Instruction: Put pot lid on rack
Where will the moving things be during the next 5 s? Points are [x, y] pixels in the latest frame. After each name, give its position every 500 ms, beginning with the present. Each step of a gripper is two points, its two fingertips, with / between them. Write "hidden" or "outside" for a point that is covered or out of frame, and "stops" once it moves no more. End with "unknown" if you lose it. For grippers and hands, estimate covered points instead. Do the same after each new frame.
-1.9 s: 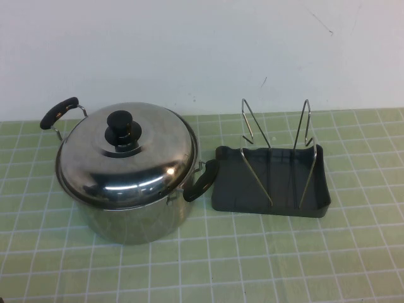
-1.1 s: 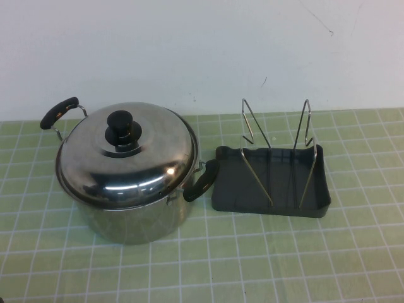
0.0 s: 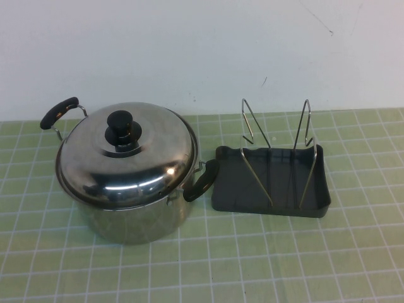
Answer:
steel pot lid with black knob: [127, 155] [127, 155] [127, 155] [127, 155] [127, 155] [127, 144] [149, 131] [205, 121] [262, 110] [305, 103] [320, 93]
robot's left gripper: outside outside outside [59, 89]/[102, 96] [103, 116]/[136, 121] [121, 119]/[139, 123] [95, 36]/[115, 38] outside outside/[206, 1] [245, 25]/[272, 46] [252, 31]/[299, 78]
robot's right gripper: outside outside outside outside outside outside outside outside [375, 131]/[358, 121] [362, 127]/[354, 119] [373, 100]/[370, 96]

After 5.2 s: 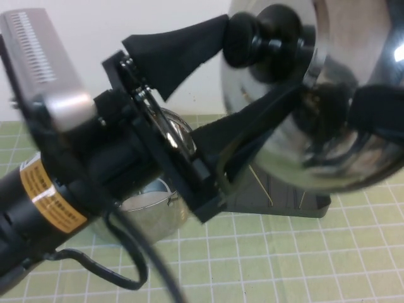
steel pot lid with black knob: [321, 87] [338, 62] [301, 84] [280, 104] [274, 124] [273, 128] stops
robot's left gripper: [228, 21]/[290, 79] [128, 29]/[184, 60] [128, 111]/[128, 111] [125, 130]/[125, 130] [124, 137]/[124, 137] [116, 139]/[117, 140] outside outside [32, 262]/[32, 262] [49, 280]/[49, 280] [29, 276]/[29, 276]
robot's right gripper: [370, 83]/[369, 80] [353, 50]/[355, 49] [285, 99]/[288, 98] [269, 124]/[272, 123] [263, 138]/[272, 135] [279, 72]/[305, 56] [388, 31]/[389, 29] outside outside outside outside

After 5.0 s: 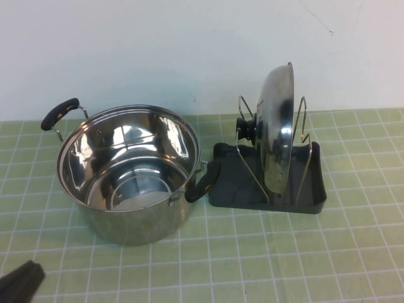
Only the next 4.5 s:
robot's left gripper: [29, 276]/[29, 276] outside outside outside stops

